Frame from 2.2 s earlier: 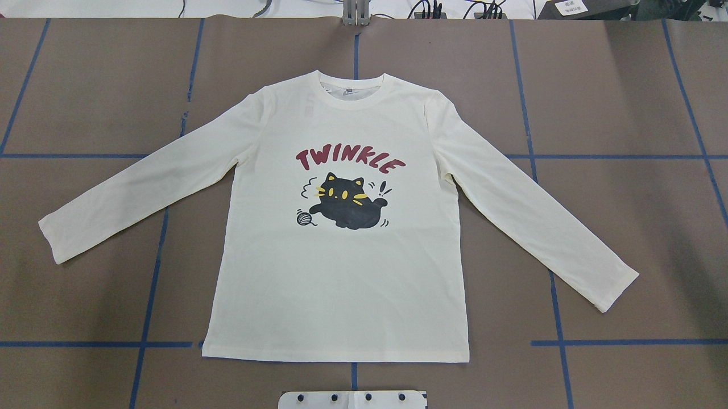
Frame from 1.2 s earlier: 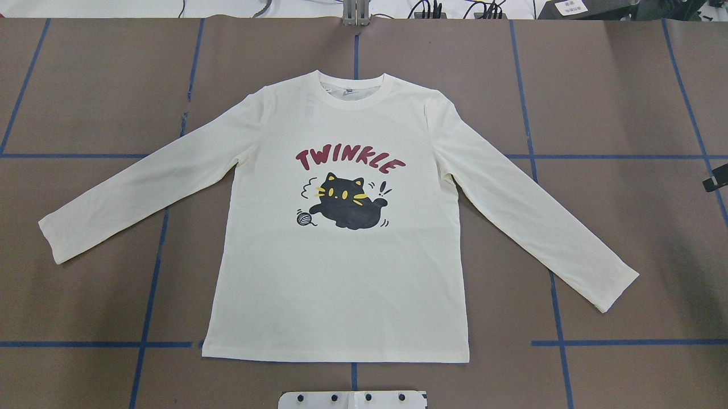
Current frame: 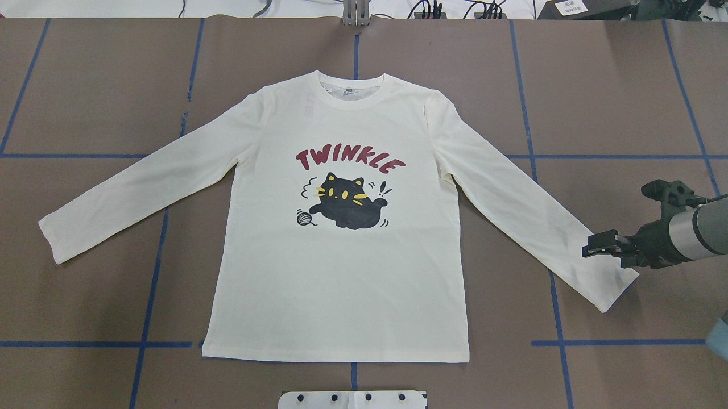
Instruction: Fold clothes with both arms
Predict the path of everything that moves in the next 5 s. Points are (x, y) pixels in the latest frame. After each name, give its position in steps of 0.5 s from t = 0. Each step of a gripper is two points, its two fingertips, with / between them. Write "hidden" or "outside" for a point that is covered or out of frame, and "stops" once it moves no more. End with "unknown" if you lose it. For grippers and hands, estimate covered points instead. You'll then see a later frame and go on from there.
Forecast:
white long-sleeve cat shirt: (340, 217) (340, 217) (340, 217) (340, 217) (340, 217) (339, 217) (330, 217) (319, 217) (311, 217) stops
robot's left gripper: outside outside outside outside outside outside outside outside outside outside (2, 191)/(42, 193)
robot's right gripper: (584, 253)/(621, 263) (605, 270)/(639, 280) (613, 274)/(644, 284) (618, 274)/(646, 283) (626, 276)/(636, 279) (613, 267)/(614, 267) (493, 195)/(493, 195) (320, 142)/(320, 142) (222, 166)/(223, 167) (189, 159)/(218, 172) (298, 118)/(341, 145)

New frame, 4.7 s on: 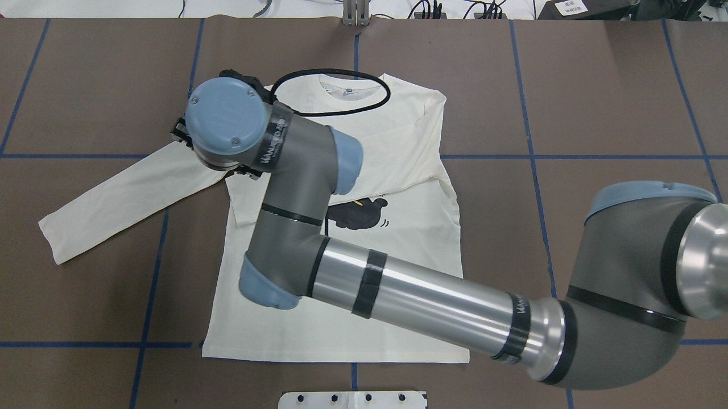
robot's left gripper: outside (13, 197)/(52, 199) (27, 210)/(57, 212) (36, 219)/(58, 220) (50, 221)/(50, 221) (46, 224)/(47, 225) (29, 221)/(56, 223) (36, 222)/(54, 223) (40, 223)/(51, 224) (44, 224)/(48, 224) (65, 227)/(66, 227)
robot's right gripper: (203, 147)/(242, 167) (350, 110)/(393, 136) (391, 108)/(434, 132) (393, 108)/(435, 132) (393, 108)/(435, 132) (397, 110)/(439, 134) (397, 109)/(440, 134) (397, 109)/(440, 133) (398, 109)/(440, 133) (397, 109)/(440, 133) (406, 110)/(449, 135)

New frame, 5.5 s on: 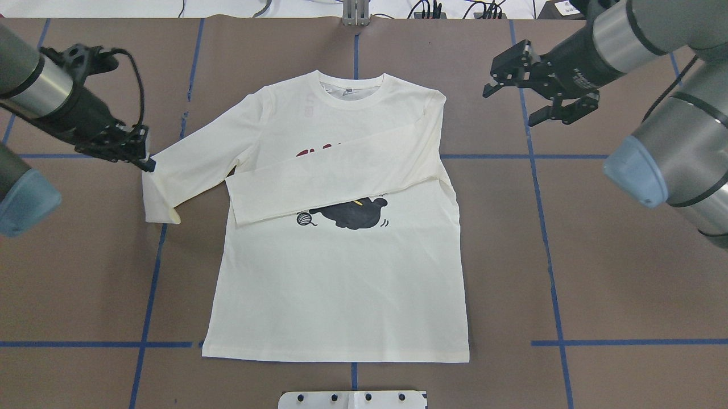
white long-sleeve cat shirt: (325, 218) (334, 220) (340, 222) stops
robot's left gripper: (158, 168)/(159, 168) (314, 129)/(315, 129) (419, 154)/(428, 151) (415, 159)/(439, 149) (299, 135)/(333, 122) (250, 137)/(280, 130) (249, 140)/(278, 131) (250, 140)/(279, 131) (249, 140)/(278, 131) (242, 166)/(272, 156) (206, 273)/(238, 262)
robot's right gripper: (492, 95)/(533, 121) (593, 97)/(632, 117) (609, 97)/(647, 117) (593, 102)/(632, 121) (474, 169)/(515, 190) (419, 290)/(455, 312) (435, 347)/(468, 368) (451, 355)/(475, 371) (464, 359)/(473, 365) (463, 359)/(463, 359) (460, 355)/(460, 355)

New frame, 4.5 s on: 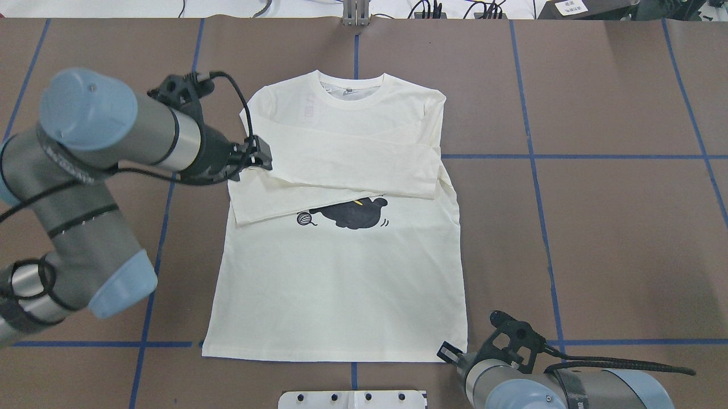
white long-sleeve cat shirt: (340, 222) (340, 222) (340, 222) (340, 222) (340, 222) (340, 222) (339, 223) (339, 224) (343, 240) (346, 234) (347, 219)
robot's left gripper: (241, 174)/(270, 164) (204, 281)/(235, 270) (192, 329)/(222, 317) (196, 359)/(224, 348) (197, 366)/(223, 356) (197, 365)/(220, 356) (208, 361)/(209, 361) (211, 361)/(211, 361) (209, 381)/(210, 381) (219, 403)/(220, 403) (241, 285)/(242, 285)
robot's right gripper: (462, 359)/(462, 359) (460, 355)/(460, 355) (461, 352)/(461, 352) (461, 353)/(461, 353) (461, 353)/(461, 353) (462, 351)/(462, 351) (463, 351)/(463, 351) (464, 350)/(464, 350) (488, 358)/(488, 358) (504, 372)/(504, 372) (473, 266)/(473, 266)

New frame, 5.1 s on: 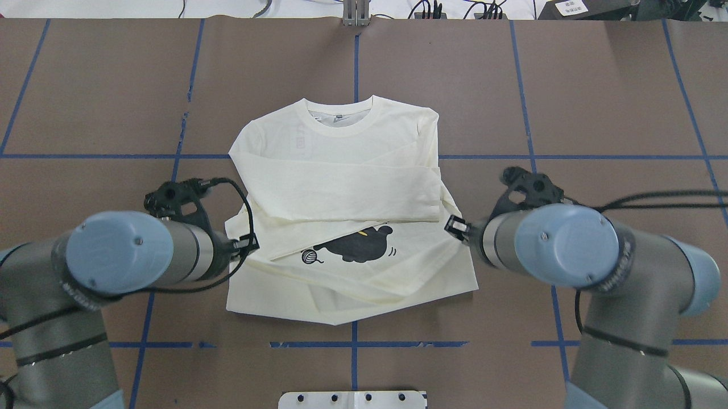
white long-sleeve cat shirt: (347, 216) (346, 188) (344, 177) (343, 173) stops
robot's left gripper: (240, 262)/(240, 262) (230, 168)/(230, 168) (235, 133)/(235, 133) (234, 117)/(234, 117) (227, 114)/(243, 110) (216, 101)/(237, 95) (205, 101)/(227, 95) (208, 97)/(230, 90) (207, 96)/(229, 90) (202, 98)/(224, 92) (199, 100)/(221, 93)
robot's right gripper: (469, 244)/(469, 244) (462, 153)/(462, 153) (450, 123)/(450, 123) (448, 116)/(448, 116) (442, 113)/(443, 113) (449, 140)/(460, 145) (454, 187)/(472, 201) (447, 224)/(464, 238) (451, 232)/(467, 246) (455, 228)/(469, 240) (456, 224)/(469, 235)

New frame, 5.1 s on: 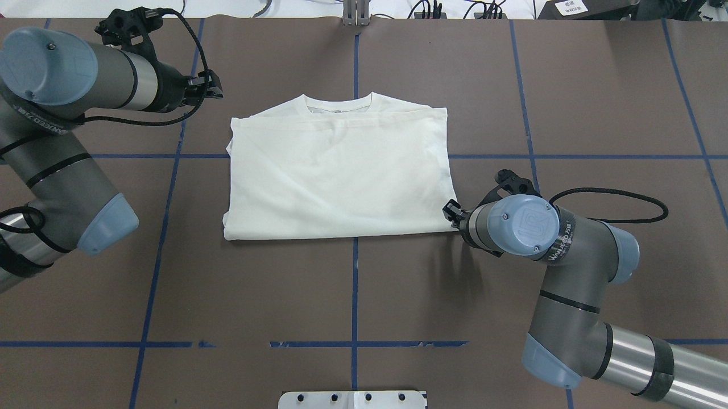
white long-sleeve cat shirt: (342, 170) (342, 170) (342, 170) (342, 170) (342, 170) (347, 174) (370, 197) (412, 259) (438, 300) stops
robot's left gripper: (199, 100)/(221, 93) (197, 101)/(219, 95) (196, 102)/(217, 96) (194, 103)/(215, 97) (190, 102)/(211, 96) (189, 103)/(210, 97) (190, 103)/(211, 97) (196, 105)/(217, 99) (222, 139)/(242, 131) (276, 238)/(296, 226) (284, 292)/(305, 280)
robot's right gripper: (456, 224)/(468, 235) (454, 225)/(468, 237) (453, 225)/(469, 238) (458, 229)/(464, 234) (460, 231)/(460, 231) (465, 232)/(465, 232) (489, 264)/(489, 264) (509, 389)/(509, 389) outside (487, 305)/(526, 326) (472, 233)/(513, 256)

